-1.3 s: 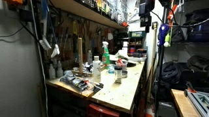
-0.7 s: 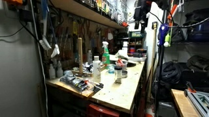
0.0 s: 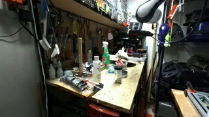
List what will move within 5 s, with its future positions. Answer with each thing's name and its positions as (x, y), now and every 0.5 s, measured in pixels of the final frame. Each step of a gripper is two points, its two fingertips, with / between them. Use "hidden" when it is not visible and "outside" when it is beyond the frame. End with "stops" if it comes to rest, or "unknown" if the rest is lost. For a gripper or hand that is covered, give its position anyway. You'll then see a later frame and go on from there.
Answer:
gripper: (133, 52)/(126, 52) (133, 57)/(125, 57) (125, 59)/(117, 59) (122, 60)/(116, 60) (120, 60)/(116, 60) (119, 60)/(117, 60) (122, 59)/(115, 60) (124, 63)/(118, 63) (124, 62)/(115, 62) (123, 61)/(114, 60) (120, 62)/(114, 61)

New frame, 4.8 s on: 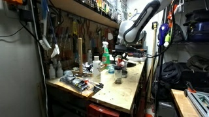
red crumpled packet: (120, 63) (120, 63) (120, 63) (122, 58) (125, 55) (127, 62) (126, 65) (123, 65) (122, 67) stops
gripper: (121, 62)/(114, 61) (118, 63)/(114, 62) (118, 61)/(117, 61) (119, 56)/(118, 56) (123, 51)/(122, 51) (125, 61)/(124, 60) (124, 63)/(123, 62) (120, 62)/(119, 61) (119, 64)/(118, 64) (120, 65)/(119, 64) (122, 66)/(118, 65)

